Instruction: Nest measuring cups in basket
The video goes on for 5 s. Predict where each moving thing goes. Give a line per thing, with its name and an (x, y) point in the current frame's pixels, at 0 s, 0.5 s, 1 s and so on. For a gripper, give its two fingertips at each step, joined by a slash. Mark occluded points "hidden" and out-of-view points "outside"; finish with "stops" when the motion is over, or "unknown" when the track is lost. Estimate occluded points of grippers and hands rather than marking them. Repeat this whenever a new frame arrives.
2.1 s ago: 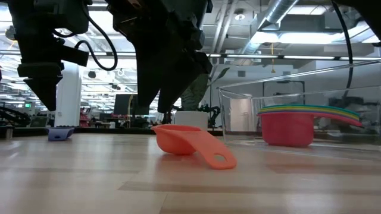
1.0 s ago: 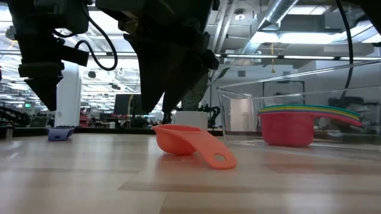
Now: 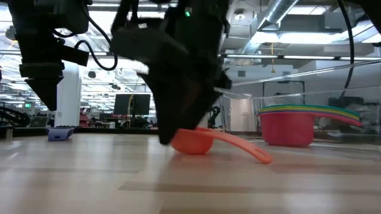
orange measuring cup: (211, 142) (210, 142) (207, 106) (245, 4) (310, 40) (311, 65) (296, 88) (301, 93) (302, 105) (302, 111) (302, 111)
robot's left gripper: (53, 108)/(52, 111) (55, 108)/(55, 111) (57, 108)/(56, 111) (58, 109)/(58, 111) (59, 109)/(59, 110) (60, 109)/(61, 110) (69, 108)/(70, 109) (70, 108)/(71, 109) (70, 108)/(71, 109) (69, 108)/(70, 109) (54, 111)/(57, 112)
robot's right gripper: (165, 166)/(183, 159) (179, 174)/(188, 168) (182, 131)/(183, 131) (227, 19)/(227, 19) (292, 51)/(292, 51) (285, 87)/(285, 87) (287, 114)/(286, 114) (298, 116)/(294, 115) (300, 116)/(292, 114) (305, 115)/(291, 110) (322, 37)/(312, 40)

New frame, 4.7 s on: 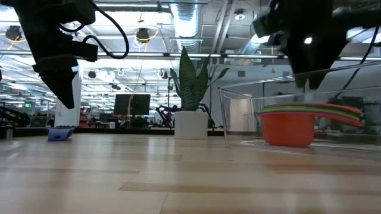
purple measuring cup: (60, 134) (60, 134) (70, 134) (102, 137) (106, 137) (105, 137) (98, 146) (98, 146) (99, 146) (176, 146) (169, 146)
robot's left gripper: (69, 108)/(70, 109) (47, 110)/(53, 112) (54, 128)/(60, 132) (110, 122)/(117, 122) (112, 99)/(115, 102) (105, 134)/(109, 136) (101, 117)/(105, 114) (51, 127)/(45, 126) (67, 155)/(61, 158) (108, 101)/(106, 97) (138, 131)/(140, 136)
robot's right gripper: (314, 107)/(301, 103) outside/(315, 7) outside outside outside outside outside outside outside outside outside

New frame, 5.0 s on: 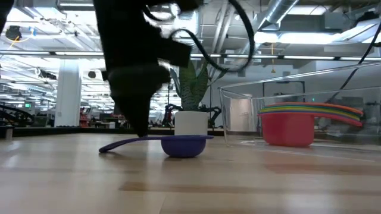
purple measuring cup: (169, 146) (170, 147) (186, 154) (208, 157) (229, 156) stops
robot's left gripper: (138, 131)/(140, 136) (137, 143)/(138, 148) (147, 149)/(150, 150) (168, 146)/(173, 145) (197, 138)/(208, 132) (212, 116)/(220, 113) (228, 110)/(228, 110) (218, 121)/(218, 121) (222, 129)/(222, 129) (216, 146)/(216, 146) (214, 152)/(214, 152)

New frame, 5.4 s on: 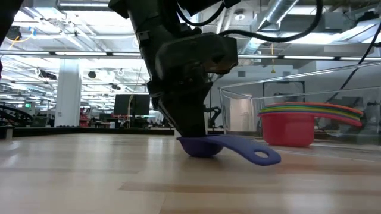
robot's left gripper: (201, 155)/(201, 155) (192, 158)/(192, 158) (192, 140)/(192, 140) (162, 96)/(162, 96) (94, 65)/(94, 65) (18, 58)/(18, 58) (4, 83)/(4, 83) (1, 95)/(1, 95) (2, 96)/(2, 96) (5, 96)/(5, 96) (10, 95)/(10, 95)
robot's right gripper: outside outside outside outside outside outside outside/(119, 7) (138, 50)/(149, 63) outside (113, 89)/(127, 97) (147, 104)/(166, 110)

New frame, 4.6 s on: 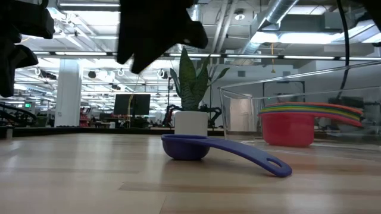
robot's left gripper: (5, 96)/(5, 96) (13, 95)/(13, 95) (20, 94)/(20, 94) (21, 94)/(21, 94) (29, 93)/(29, 93) (35, 91)/(35, 91) (36, 91)/(36, 91) (36, 91)/(36, 91) (38, 90)/(38, 90) (40, 90)/(40, 90) (43, 89)/(43, 89)
robot's right gripper: (125, 93)/(139, 100) (145, 103)/(167, 109) (149, 119)/(169, 123) (157, 138)/(172, 136) (177, 136)/(186, 129) (165, 139)/(176, 132) (167, 140)/(175, 132) (167, 151)/(176, 143) (164, 160)/(174, 151) (174, 167)/(184, 157) (177, 165)/(186, 156)

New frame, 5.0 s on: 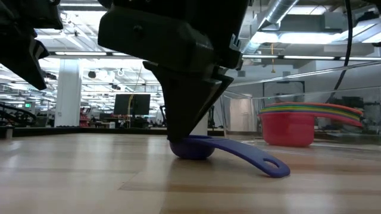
purple measuring cup: (223, 152) (223, 152) (223, 152) (215, 147) (226, 102) (261, 46) hidden (317, 37) (304, 68) (298, 91) (302, 99)
robot's left gripper: (43, 89)/(43, 89) (43, 89)/(43, 89) (43, 89)/(43, 89) (43, 89)/(43, 89) (41, 90)/(41, 90) (36, 90)/(36, 90) (38, 89)/(38, 89) (53, 85)/(53, 85) (56, 83)/(56, 83) stops
robot's right gripper: (177, 165)/(186, 156) (176, 169)/(185, 159) (175, 174)/(185, 165) (179, 170)/(180, 170) (170, 131)/(170, 131) (227, 29)/(227, 29) outside (286, 28)/(286, 28) (286, 86)/(286, 86) (287, 113)/(287, 113) (292, 121)/(288, 118)

